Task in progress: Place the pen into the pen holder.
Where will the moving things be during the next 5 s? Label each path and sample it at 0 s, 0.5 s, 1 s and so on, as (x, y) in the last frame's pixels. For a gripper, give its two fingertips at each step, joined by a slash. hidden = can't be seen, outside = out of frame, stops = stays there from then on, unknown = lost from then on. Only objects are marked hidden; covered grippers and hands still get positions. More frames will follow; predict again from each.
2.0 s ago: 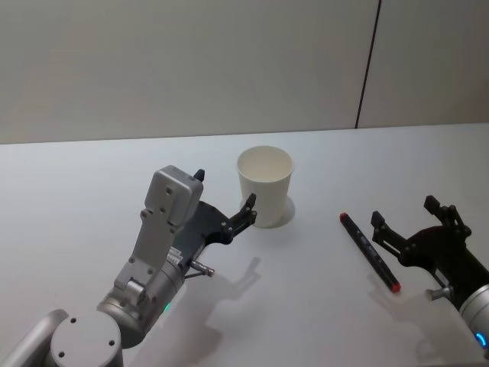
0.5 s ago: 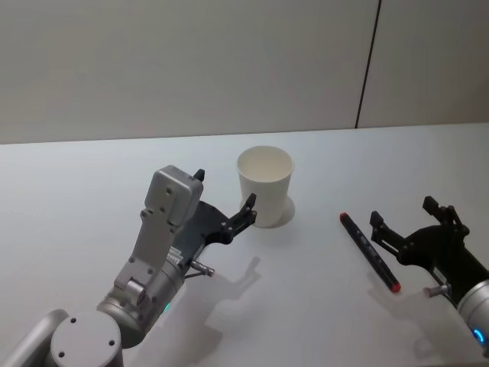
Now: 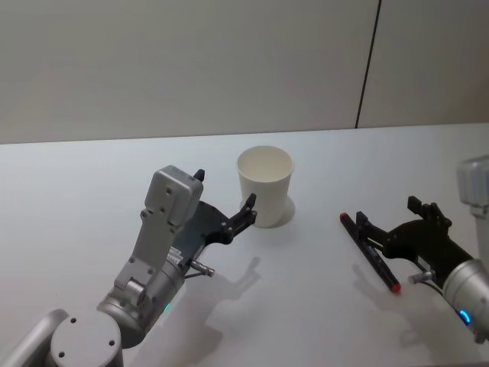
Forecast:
black marker with red ends: (370, 252) (370, 252) (370, 252) (370, 252) (370, 252) (370, 252) (370, 252) (370, 252) (371, 252) (375, 246) (378, 224)
robot's right gripper: (360, 219)/(409, 203) (343, 221)/(389, 203) (337, 221)/(380, 202) (340, 221)/(381, 203) (338, 222)/(378, 204) (331, 224)/(369, 206) (328, 228)/(366, 210) (332, 230)/(362, 216) (344, 228)/(355, 223) (349, 227)/(356, 224) (348, 211)/(355, 208)

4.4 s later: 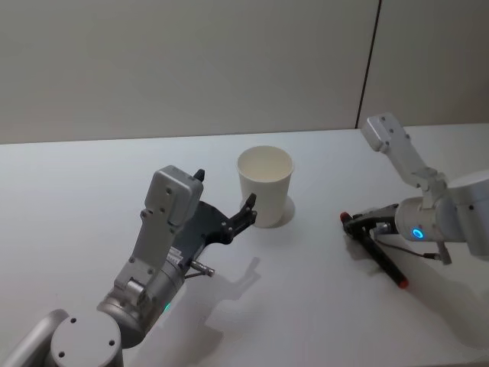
black marker with red ends: (374, 250) (377, 228) (380, 206) (384, 183) (386, 151) (377, 127) (361, 115) (347, 106) (338, 97) (327, 96) (317, 94)
robot's right gripper: (348, 227)/(355, 224) (348, 216)/(355, 213) (352, 186)/(359, 183) (361, 153)/(369, 148) (366, 118)/(374, 113) (359, 92)/(368, 87) (342, 83)/(350, 77) (328, 74)/(337, 68) (319, 65)/(328, 60) (310, 60)/(318, 55) (302, 60)/(310, 55)

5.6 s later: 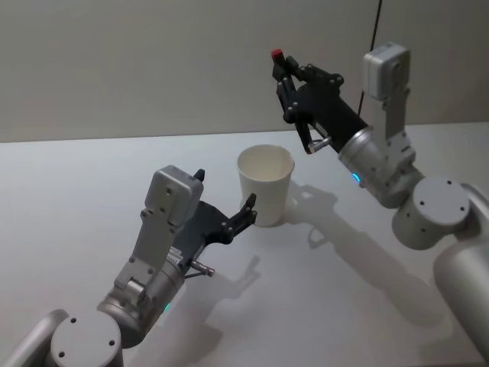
black marker with red ends: (293, 102) (280, 102) (269, 108) (256, 139) (255, 173) (260, 187) stops
robot's right gripper: (276, 70)/(284, 65) (263, 70)/(271, 66) (250, 76)/(258, 72) (244, 84)/(259, 74) (238, 90)/(274, 67) (248, 91)/(292, 65) (274, 94)/(319, 70) (320, 105)/(367, 82) (352, 125)/(401, 102) (369, 148)/(419, 127) (381, 166)/(432, 145)

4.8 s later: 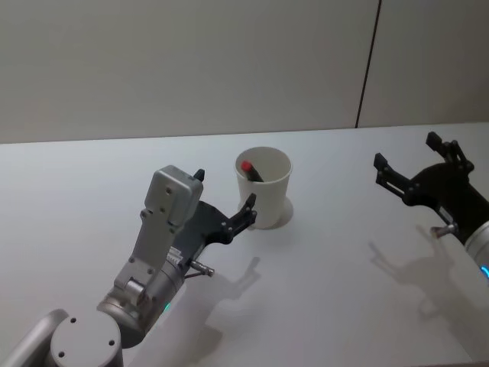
robot's left gripper: (201, 176)/(249, 201) (201, 176)/(249, 201) (201, 176)/(249, 201) (198, 181)/(245, 208) (188, 196)/(234, 218) (182, 210)/(228, 228) (180, 224)/(224, 241) (170, 238)/(214, 254) (152, 246)/(198, 262) (145, 263)/(191, 278) (151, 273)/(190, 287)
robot's right gripper: (378, 161)/(428, 139) (385, 171)/(435, 150) (387, 173)/(437, 152) stops

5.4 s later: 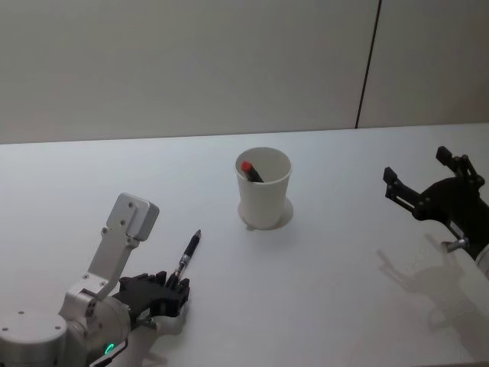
black and silver pen: (180, 268) (184, 268) (183, 263) (181, 236) (182, 195) (196, 163) (225, 157) (263, 167) (301, 180) (320, 180) (331, 181)
robot's left gripper: (163, 281)/(183, 288) (167, 284)/(176, 287) (167, 279)/(176, 282) (163, 252)/(172, 256) (160, 217)/(169, 222) (172, 187)/(180, 192) (198, 180)/(206, 187) (234, 192)/(240, 201) (268, 199)/(274, 209) (284, 198)/(290, 208) (295, 200)/(301, 210)

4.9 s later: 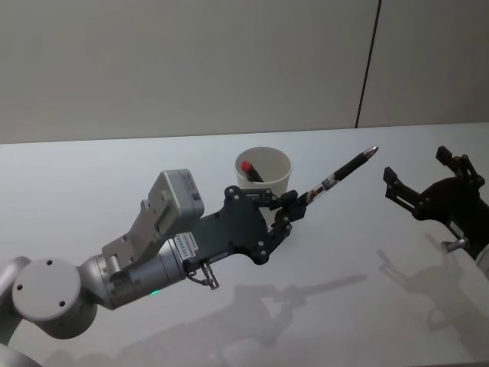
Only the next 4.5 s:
robot's right gripper: (387, 175)/(438, 154) (387, 174)/(438, 153) (388, 177)/(437, 157) (385, 187)/(427, 166) (380, 201)/(411, 176) (379, 197)/(400, 173) (370, 184)/(387, 164) (348, 183)/(362, 163) (341, 177)/(352, 161) (351, 163)/(355, 156)

